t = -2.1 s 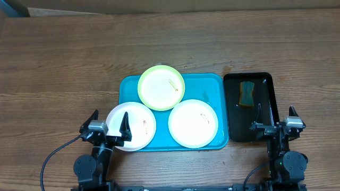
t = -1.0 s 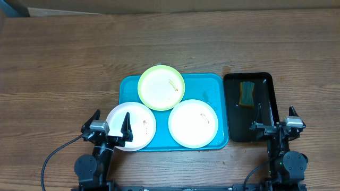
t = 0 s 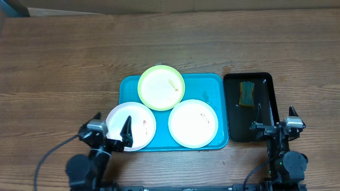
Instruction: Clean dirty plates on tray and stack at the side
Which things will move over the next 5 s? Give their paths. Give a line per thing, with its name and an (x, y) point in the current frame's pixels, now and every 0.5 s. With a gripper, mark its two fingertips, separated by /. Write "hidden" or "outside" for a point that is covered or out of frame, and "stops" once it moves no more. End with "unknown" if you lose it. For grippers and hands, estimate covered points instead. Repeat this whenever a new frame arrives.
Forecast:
robot's left gripper: (101, 113)/(129, 116) (112, 97)/(135, 92) (144, 112)/(151, 109) (159, 123)/(175, 123) (159, 128)/(173, 128) (162, 126)/(175, 126) (167, 114)/(183, 115) (165, 121)/(181, 121) (164, 128)/(176, 127) (166, 129)/(174, 127) (168, 127)/(174, 126)
robot's right gripper: (259, 105)/(289, 107) (259, 105)/(289, 107) (259, 105)/(289, 107) (259, 105)/(289, 107) (259, 105)/(289, 107) (249, 106)/(278, 103) (256, 89)/(286, 90) (238, 88)/(260, 93) (239, 89)/(260, 94) (240, 93)/(261, 98) (238, 97)/(259, 102)

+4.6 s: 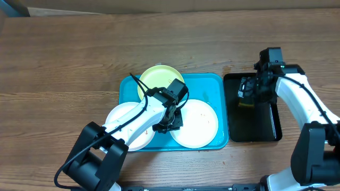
green and yellow sponge: (246, 94) (246, 94) (247, 98) (249, 101) (250, 102) (250, 102) (250, 102) (250, 102) stops
robot's right gripper: (240, 93)/(261, 98) (238, 100)/(258, 104) (247, 114)/(250, 115) (243, 98)/(260, 103) (249, 104)/(251, 105) (241, 95)/(257, 100) (243, 93)/(255, 97) (240, 93)/(255, 97) (239, 103)/(256, 108) stops

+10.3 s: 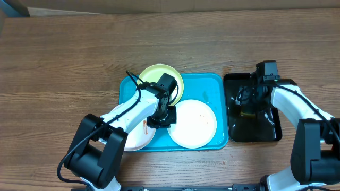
white plate: (192, 124) (192, 124) (192, 123) (193, 122) (195, 121) stops
green and yellow sponge: (248, 103) (249, 103) (252, 100) (252, 101) (248, 101) (233, 101) (223, 107) (213, 112) (204, 114) (205, 107) (241, 92)
robot's left gripper: (167, 126)/(168, 126) (167, 126)/(168, 126) (168, 125)/(168, 125) (169, 124)/(169, 124) (171, 122)/(171, 122) stops
robot's right gripper: (238, 100)/(256, 105) (247, 104)/(247, 104) (251, 99)/(251, 99) (252, 99)/(252, 99) (253, 93)/(253, 93) (221, 102)/(221, 102) (213, 107)/(213, 107) (212, 111)/(212, 111) (199, 118)/(199, 118) (202, 103)/(202, 103) (249, 88)/(249, 88)

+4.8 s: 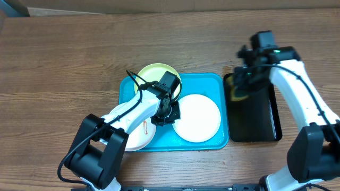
white plate: (196, 118) (196, 118) (197, 115) (197, 111) (200, 103) (213, 84) (239, 87) (257, 88) (265, 86) (261, 89) (232, 75)
green and yellow sponge: (237, 89) (247, 96) (248, 97) (248, 97) (248, 97) (248, 97) hidden hidden hidden hidden hidden
robot's left gripper: (172, 121)/(172, 121) (169, 122)/(175, 121) (171, 123)/(176, 122) (173, 123)/(173, 123) (174, 102)/(174, 102) (188, 81)/(188, 81) (217, 78)/(217, 78) (232, 82)/(232, 82) (251, 82)/(251, 82) (247, 81)/(247, 81) (224, 81)/(224, 81)
robot's right gripper: (236, 86)/(236, 86) (249, 94)/(249, 94) (246, 91)/(257, 95) (254, 79)/(276, 90) (254, 79)/(276, 90) (280, 67)/(297, 84) (310, 75)/(324, 96) stops

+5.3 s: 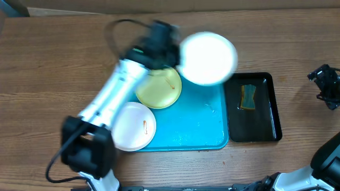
white plate: (207, 58) (106, 64) (82, 70) (83, 71) stops
yellow-green plate: (158, 86) (158, 86) (158, 86) (158, 86) (158, 86) (158, 86) (158, 86) (158, 86) (161, 87) (172, 91) (187, 98)
robot's left gripper: (172, 57)/(172, 57) (69, 76)/(69, 75) (64, 88)/(69, 81) (75, 80)/(84, 68) (111, 84)/(131, 78) (113, 75)/(132, 71) (122, 82)/(130, 81) (130, 82)/(139, 81) (134, 84)/(143, 84) (150, 93)/(158, 93) (163, 94)/(173, 95)

